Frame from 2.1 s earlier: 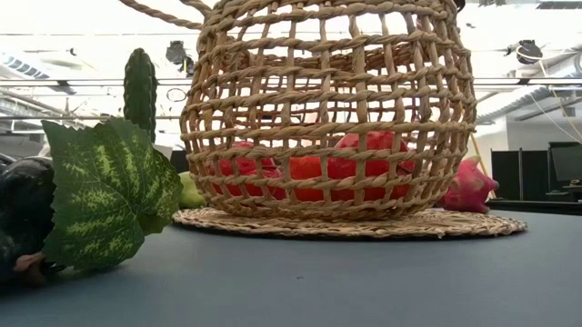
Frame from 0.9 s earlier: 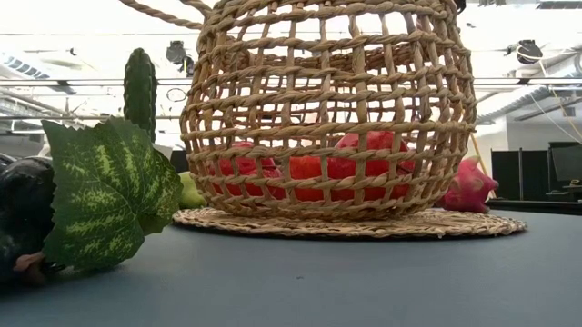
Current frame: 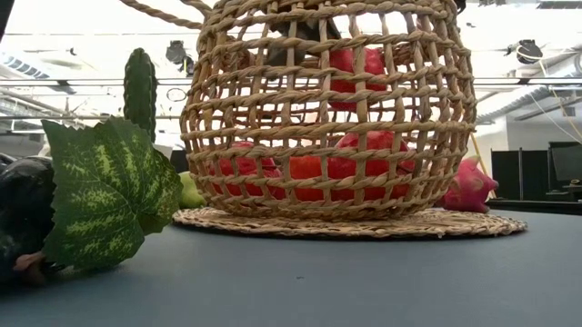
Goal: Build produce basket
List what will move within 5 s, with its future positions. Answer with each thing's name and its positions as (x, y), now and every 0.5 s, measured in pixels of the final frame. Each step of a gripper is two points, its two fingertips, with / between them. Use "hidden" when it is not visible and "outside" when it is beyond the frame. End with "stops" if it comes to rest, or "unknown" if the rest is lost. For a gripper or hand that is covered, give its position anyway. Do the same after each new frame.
red apple: (356, 78) (357, 82) (351, 95) (350, 97) hidden hidden hidden hidden hidden hidden hidden
robot's left gripper: (345, 53)/(344, 54) (342, 58)/(342, 62) (342, 57)/(340, 68) (352, 35)/(350, 56) (357, 58)/(359, 70) (359, 57)/(367, 54) outside outside outside (130, 20)/(130, 17) (145, 8)/(145, 5)

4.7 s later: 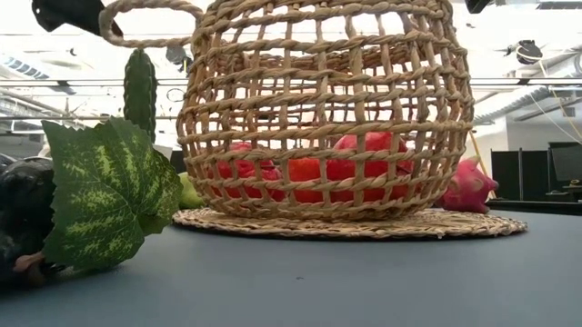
robot's left gripper: (121, 41)/(121, 38) outside outside outside outside (127, 46)/(128, 41) (124, 103)/(130, 99) (115, 160)/(120, 163) (77, 157)/(73, 160) (85, 156)/(83, 161) (91, 166)/(102, 176)
robot's right gripper: outside outside (438, 48)/(441, 52) (452, 107)/(458, 108) (452, 125)/(459, 125) (453, 124)/(459, 124) stops

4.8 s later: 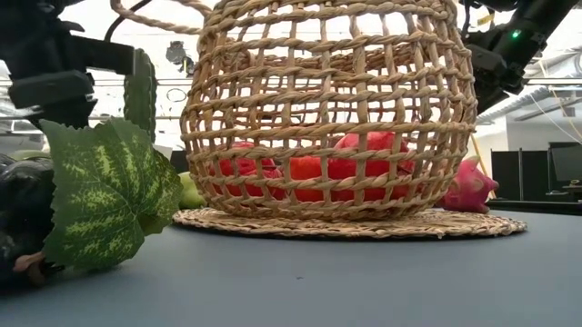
robot's left gripper: (91, 159)/(93, 169) (86, 180)/(100, 193) (95, 185)/(108, 198) (64, 186)/(76, 202) (41, 191)/(26, 208) (82, 194)/(64, 210) (83, 197)/(68, 211) (71, 212)/(58, 224) (63, 218)/(62, 219) (69, 196)/(69, 196) (65, 186)/(56, 189)

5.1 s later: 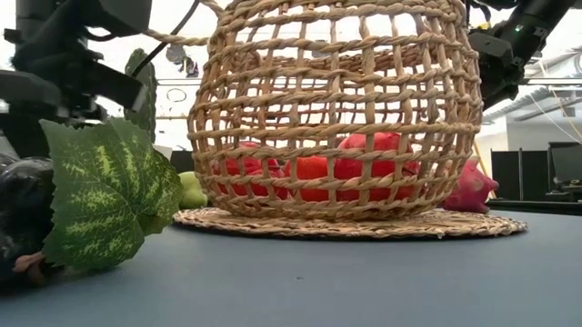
green pear: hidden hidden hidden hidden hidden hidden hidden hidden hidden (5, 141) (12, 83)
robot's left gripper: (53, 186)/(39, 190) (22, 175)/outside (73, 178)/(50, 182) (73, 192)/(54, 198) (74, 191)/(54, 198) (65, 198)/(44, 206) (56, 214)/(31, 223) (45, 220)/(36, 223) (42, 215)/(41, 215) (52, 155)/(51, 155) (47, 102)/(47, 102)

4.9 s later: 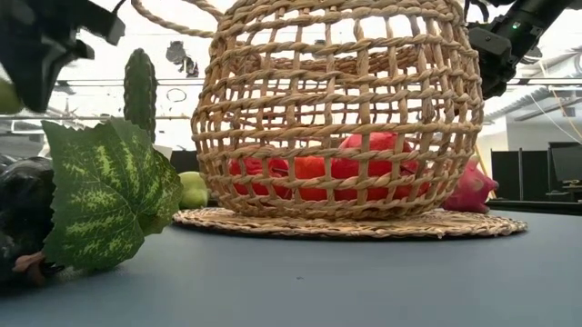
green pear: (4, 94) (44, 38) (98, 7) hidden hidden hidden hidden hidden hidden hidden hidden
robot's left gripper: (36, 111)/(36, 111) (119, 27)/(119, 27) outside outside outside outside outside outside outside outside outside
robot's right gripper: (447, 114)/(449, 117) (447, 114)/(449, 117) (445, 113)/(448, 116) (432, 103)/(434, 107) (421, 62)/(421, 63) (421, 40)/(421, 40) stops

